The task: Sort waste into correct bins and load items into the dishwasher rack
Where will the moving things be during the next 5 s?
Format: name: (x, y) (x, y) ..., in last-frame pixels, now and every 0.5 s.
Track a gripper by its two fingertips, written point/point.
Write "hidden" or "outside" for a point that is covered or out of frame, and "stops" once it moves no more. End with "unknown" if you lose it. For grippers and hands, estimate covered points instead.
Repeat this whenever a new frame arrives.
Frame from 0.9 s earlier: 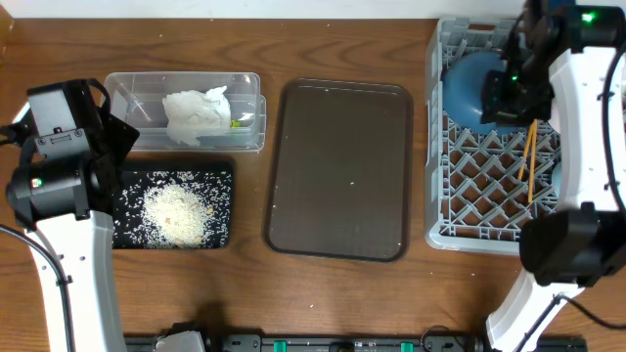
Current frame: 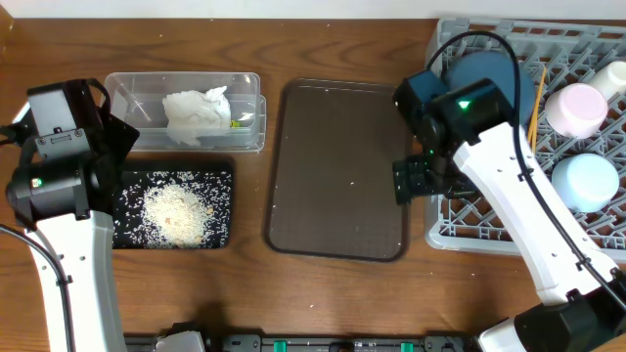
robot's left gripper: (75, 175)/(108, 130) (75, 175)/(108, 130) (75, 175)/(108, 130) (75, 175)/(108, 130) (75, 175)/(108, 130) (75, 175)/(108, 130) (75, 175)/(108, 130) (75, 175)/(108, 130) (75, 175)/(108, 130) (86, 202)/(123, 161) (119, 235)/(158, 202)
robot's right gripper: (410, 197)/(467, 193) (409, 200)/(467, 195) (393, 175)/(446, 163) (399, 191)/(444, 173) (412, 216)/(459, 194) (436, 209)/(489, 196) (456, 202)/(512, 196) stops

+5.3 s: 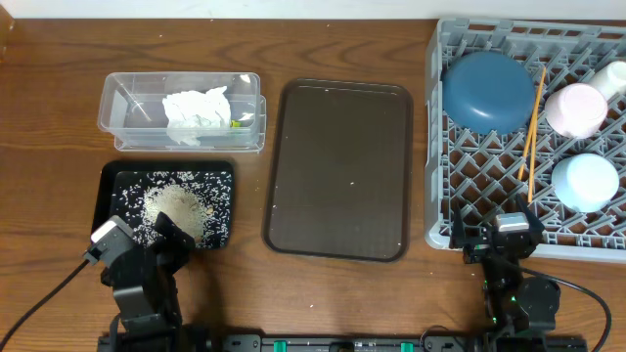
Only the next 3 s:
robot's left gripper: (125, 245)/(163, 214) (128, 226)/(164, 199) (145, 211)/(185, 193) (163, 204)/(209, 197) stops

